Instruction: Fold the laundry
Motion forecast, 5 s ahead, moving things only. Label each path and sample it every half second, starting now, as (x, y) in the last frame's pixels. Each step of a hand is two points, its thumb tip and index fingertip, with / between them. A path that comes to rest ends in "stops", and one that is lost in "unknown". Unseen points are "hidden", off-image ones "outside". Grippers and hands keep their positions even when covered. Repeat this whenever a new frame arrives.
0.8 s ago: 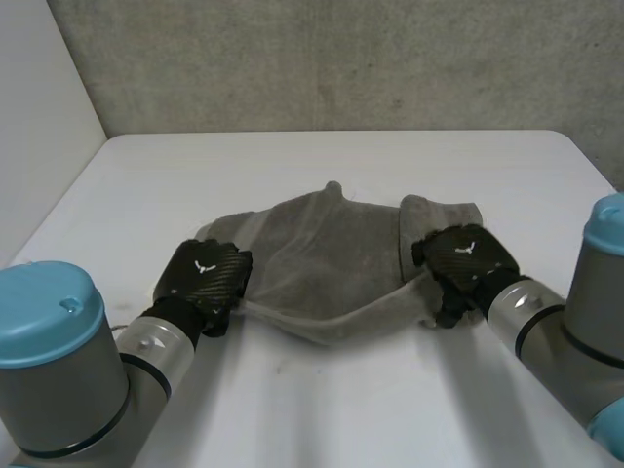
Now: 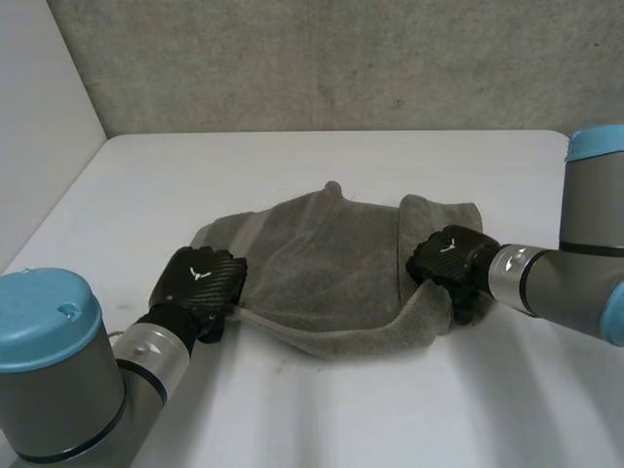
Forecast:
gray towel: (330, 268) (331, 263) (343, 262) (346, 261) (346, 262) (343, 232) (339, 195) (334, 157) (312, 126) (329, 299) (333, 288)
left hand: (227, 316)/(237, 303) (222, 316)/(232, 294) (217, 329)/(235, 281) (209, 331)/(227, 279) (201, 328)/(212, 295) (188, 258)/(195, 231) (174, 170)/(179, 145) (161, 83)/(162, 58) (168, 150)/(172, 137) (129, 365)/(146, 335) (158, 305)/(171, 263)
right hand: (456, 314)/(419, 281) (452, 256)/(444, 237) (489, 256)/(482, 235) (504, 259)/(497, 239) (502, 261)/(496, 241) (504, 211)/(498, 189) (507, 148)/(501, 125) (511, 86)/(504, 60) (469, 152)/(457, 129) (542, 348)/(504, 320) (500, 288)/(475, 252)

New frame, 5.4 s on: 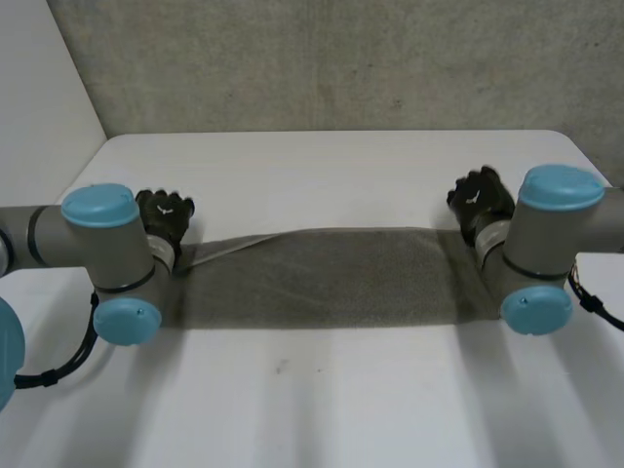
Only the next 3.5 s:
gray towel: (336, 279) (334, 279) (331, 279) (351, 288) (371, 297) (364, 298) (349, 300) (331, 304)
left hand: (181, 256)/(191, 205) (173, 272)/(183, 201) (164, 287)/(175, 197) (166, 290)/(177, 199) (169, 293)/(180, 201) (222, 302)/(241, 206) (259, 336)/(279, 242) (241, 280)/(253, 176)
right hand: (466, 240)/(451, 198) (491, 277)/(476, 238) (516, 314)/(500, 279) (409, 331)/(382, 292) (303, 347)/(263, 305) (389, 298)/(359, 226) (417, 265)/(392, 219) (349, 292)/(326, 200)

